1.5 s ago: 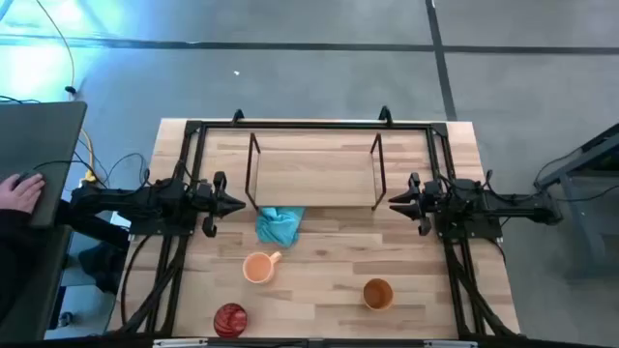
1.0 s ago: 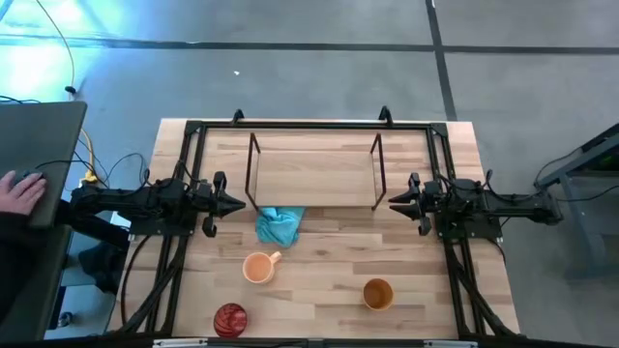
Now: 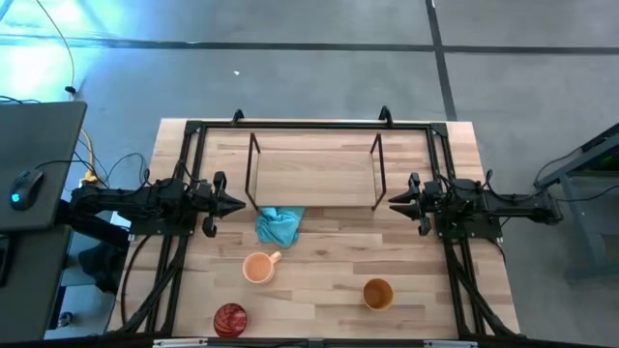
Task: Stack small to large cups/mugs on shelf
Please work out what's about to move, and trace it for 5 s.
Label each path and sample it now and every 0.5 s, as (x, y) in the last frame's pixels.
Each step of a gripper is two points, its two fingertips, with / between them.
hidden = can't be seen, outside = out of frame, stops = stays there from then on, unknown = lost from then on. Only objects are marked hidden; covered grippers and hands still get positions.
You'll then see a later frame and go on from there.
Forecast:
robot's right gripper: (389, 206)/(388, 201) (389, 206)/(388, 201) (389, 206)/(388, 201) (389, 205)/(388, 200) (391, 194)/(390, 191) (391, 188)/(390, 187) (401, 194)/(399, 190) (412, 205)/(408, 202) (394, 239)/(392, 234) (391, 279)/(391, 274) (386, 290)/(388, 285)

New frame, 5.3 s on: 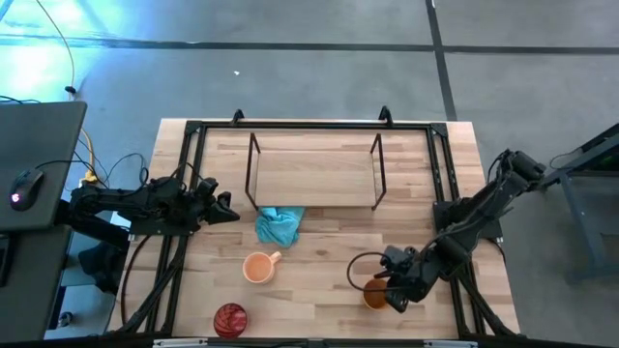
brown cup: (377, 294) (377, 294) (377, 293) (377, 290) (374, 276) (366, 222) (359, 180) (356, 174) stops
robot's right gripper: (385, 293)/(388, 285) (386, 285)/(391, 276) (383, 290)/(388, 281) (385, 285)/(386, 284) (381, 266)/(381, 266) (374, 208)/(374, 208) (366, 166)/(366, 166) (356, 164)/(356, 164) (356, 160)/(356, 160) (357, 156)/(357, 156) (357, 161)/(357, 161)

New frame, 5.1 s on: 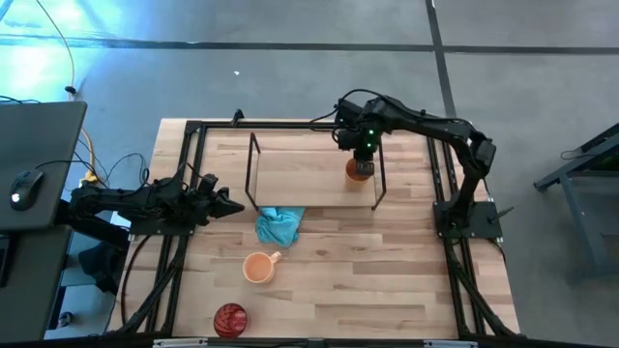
robot's left gripper: (245, 209)/(244, 209) (245, 209)/(244, 209) (244, 210)/(244, 210) (244, 210)/(244, 210) (244, 210)/(244, 210) (244, 210)/(244, 210) (244, 210)/(244, 210) (244, 210)/(244, 210) (244, 210)/(244, 210) (239, 224)/(238, 224) (222, 239)/(221, 238)
robot's right gripper: (357, 160)/(357, 160) (353, 154)/(353, 154) (352, 156)/(352, 156) (353, 157)/(353, 157) (354, 158)/(354, 158) (351, 156)/(351, 156) (351, 156)/(351, 156) (350, 158)/(351, 155) (350, 156)/(351, 150) (348, 148)/(349, 140) (346, 178)/(345, 170)

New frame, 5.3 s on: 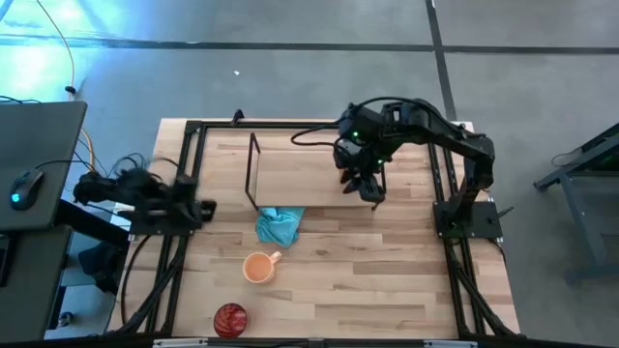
robot's left gripper: (201, 227)/(200, 227) (126, 182)/(125, 183) (198, 192)/(198, 193) (213, 226)/(212, 227) (221, 244)/(220, 245) (228, 273)/(227, 274) (230, 292)/(229, 293) (227, 290)/(227, 291) (236, 278)/(236, 279) (232, 275)/(232, 276) (233, 266)/(231, 282)
robot's right gripper: (345, 194)/(342, 185) (306, 196)/(302, 186) (305, 206)/(298, 195) (330, 171)/(324, 157) (364, 137)/(361, 122) (407, 124)/(405, 108) (435, 126)/(433, 110) (433, 128)/(431, 113) stops

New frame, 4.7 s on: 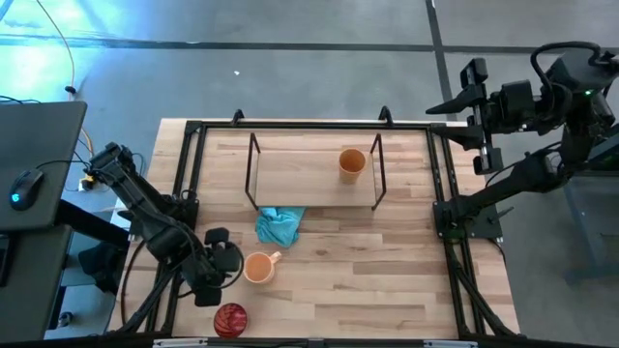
red translucent cup: (230, 320) (230, 320) (230, 320) (230, 320) (230, 320) (230, 320) (230, 320) (230, 320) (231, 319) (233, 309) (234, 299)
robot's left gripper: (232, 273)/(231, 277) (230, 274)/(226, 293) (233, 293)/(230, 307) (235, 300)/(233, 313) (238, 299)/(236, 312) (237, 298)/(235, 311) (236, 297)/(234, 310) (237, 298)/(235, 311) (235, 303)/(235, 304) (227, 303)/(227, 304) (237, 281)/(237, 281)
robot's right gripper: (432, 129)/(430, 114) (430, 133)/(427, 118) (428, 137)/(425, 123) (437, 137)/(435, 122) (443, 136)/(440, 121) (442, 138)/(439, 123) (441, 139)/(439, 125) (441, 140)/(438, 126) stops

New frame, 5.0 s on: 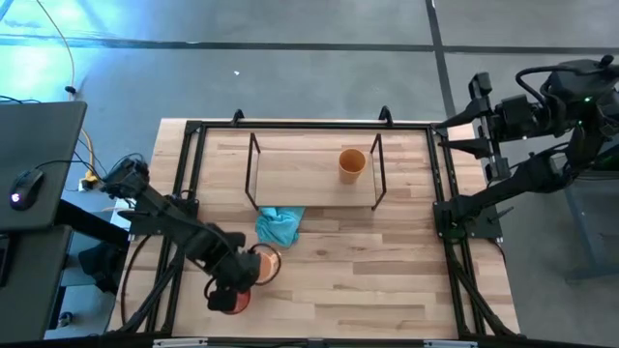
red translucent cup: (234, 299) (258, 257) (282, 209) (296, 182) (302, 171) (306, 165) (309, 162) (312, 162) (312, 165) stops
robot's left gripper: (237, 281)/(237, 281) (259, 239)/(259, 239) (278, 192)/(278, 192) (293, 159)/(293, 159) (297, 160)/(297, 160) (304, 145)/(304, 145) (305, 148)/(305, 148) (309, 149)/(309, 149) (309, 152)/(309, 152) stops
robot's right gripper: (440, 144)/(437, 130) (439, 150)/(435, 137) (439, 152)/(435, 138) (443, 164)/(438, 151) (446, 170)/(439, 157) (431, 180)/(425, 167) (447, 179)/(442, 168) stops

